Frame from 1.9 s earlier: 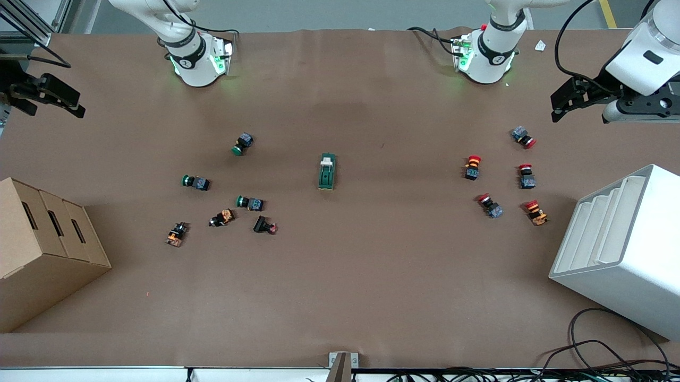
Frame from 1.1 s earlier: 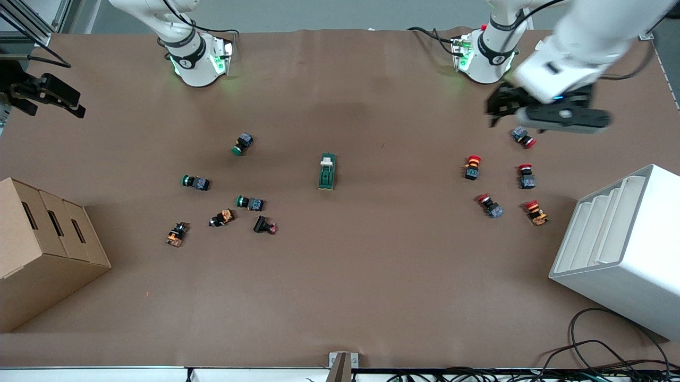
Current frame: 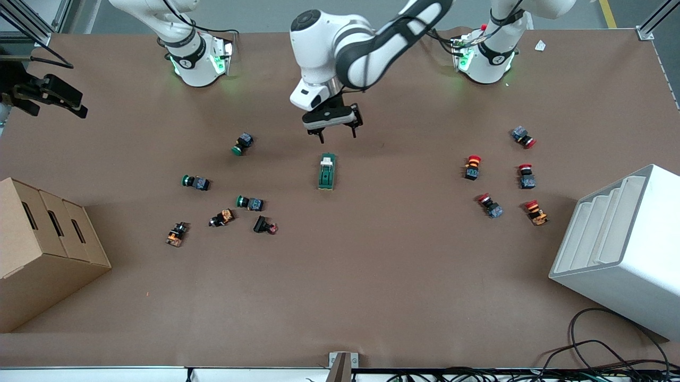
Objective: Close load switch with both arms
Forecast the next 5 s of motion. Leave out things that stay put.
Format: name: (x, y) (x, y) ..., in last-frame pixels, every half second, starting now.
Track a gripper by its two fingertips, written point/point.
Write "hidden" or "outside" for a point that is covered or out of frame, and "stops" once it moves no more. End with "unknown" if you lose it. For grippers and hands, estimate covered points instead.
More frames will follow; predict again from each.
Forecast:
robot's left gripper: (324, 141)/(353, 136) (317, 143)/(343, 138) (315, 150)/(341, 147) (315, 155)/(341, 155) stops
robot's right gripper: (39, 112)/(84, 114) (39, 112)/(84, 114) (40, 112)/(85, 114) (42, 122)/(86, 123) (76, 135)/(116, 140) (195, 135)/(228, 150) (278, 145)/(304, 162) (312, 155)/(334, 171) (322, 156)/(343, 172) (326, 156)/(347, 171) (326, 146)/(347, 162)

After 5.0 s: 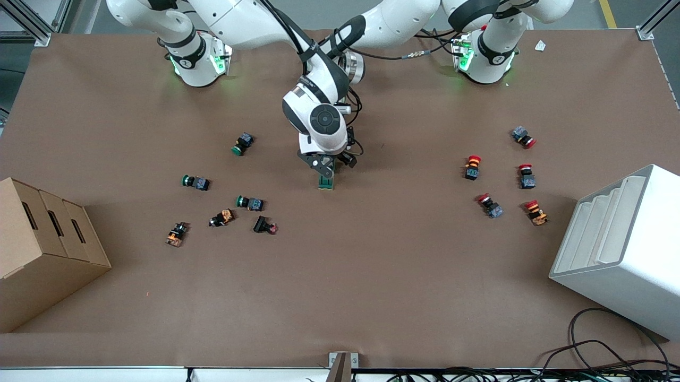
robot's right gripper: (326, 147)/(346, 162) (329, 153)/(349, 168) (329, 156)/(349, 172) (330, 160)/(350, 177) (324, 174)/(345, 190) (324, 177)/(345, 194) (325, 184)/(346, 200) (315, 199)/(336, 214) (251, 215)/(278, 225) (168, 210)/(202, 213) (104, 200)/(141, 200)

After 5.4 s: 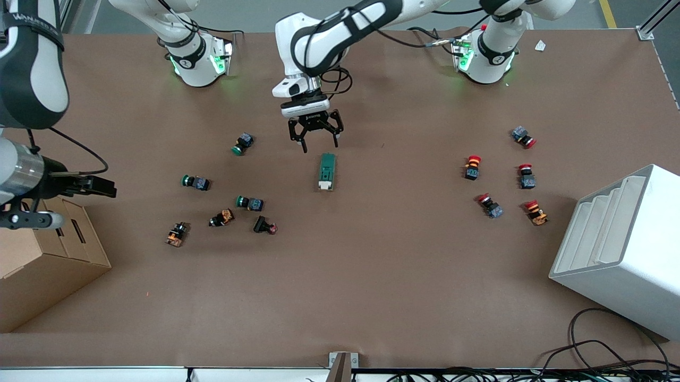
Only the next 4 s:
robot's left gripper: (307, 152)/(336, 147) (309, 162)/(342, 157) (331, 169)/(367, 165) (361, 178)/(400, 176) (398, 186)/(441, 187) (472, 172)/(521, 173) (540, 144)/(592, 148) (547, 117)/(595, 120) (549, 118)/(596, 120)
robot's right gripper: (74, 193)/(113, 193) (73, 189)/(112, 190) (62, 163)/(104, 163) (48, 127)/(92, 128) (43, 103)/(87, 104) (45, 109)/(88, 110) (45, 109)/(87, 110) (43, 113)/(85, 114) (42, 114)/(85, 115)

